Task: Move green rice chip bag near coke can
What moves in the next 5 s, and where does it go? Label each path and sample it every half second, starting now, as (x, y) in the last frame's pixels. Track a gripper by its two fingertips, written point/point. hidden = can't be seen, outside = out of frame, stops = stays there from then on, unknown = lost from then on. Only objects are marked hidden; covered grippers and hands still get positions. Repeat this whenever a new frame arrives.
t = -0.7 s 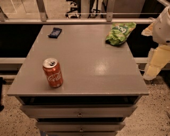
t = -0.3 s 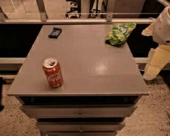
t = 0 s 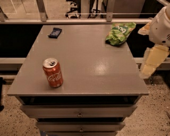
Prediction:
green rice chip bag: (120, 33) (120, 33) (120, 33) (120, 33) (119, 33) (119, 33) (116, 32) (111, 30) (105, 34) (98, 44) (90, 52)
robot gripper: (143, 76)/(139, 32) (127, 65)/(128, 26) (113, 52)/(121, 20) (108, 46)/(117, 22) (106, 42)/(115, 24) (106, 40)/(113, 27) (106, 36)/(111, 28) (105, 32)/(108, 26) (102, 36)/(103, 31) (96, 47)/(97, 41) (90, 56)/(90, 49)

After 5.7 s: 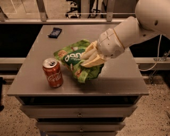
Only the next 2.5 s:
green rice chip bag: (80, 61) (76, 64) (75, 68) (75, 72) (76, 73) (76, 73)
red coke can: (53, 73) (52, 73) (51, 75) (50, 77) stops
robot gripper: (81, 65)/(81, 57) (77, 68)/(76, 61) (74, 71)/(73, 63) (83, 81)/(73, 49) (95, 74)/(86, 38) (104, 64)/(99, 31)

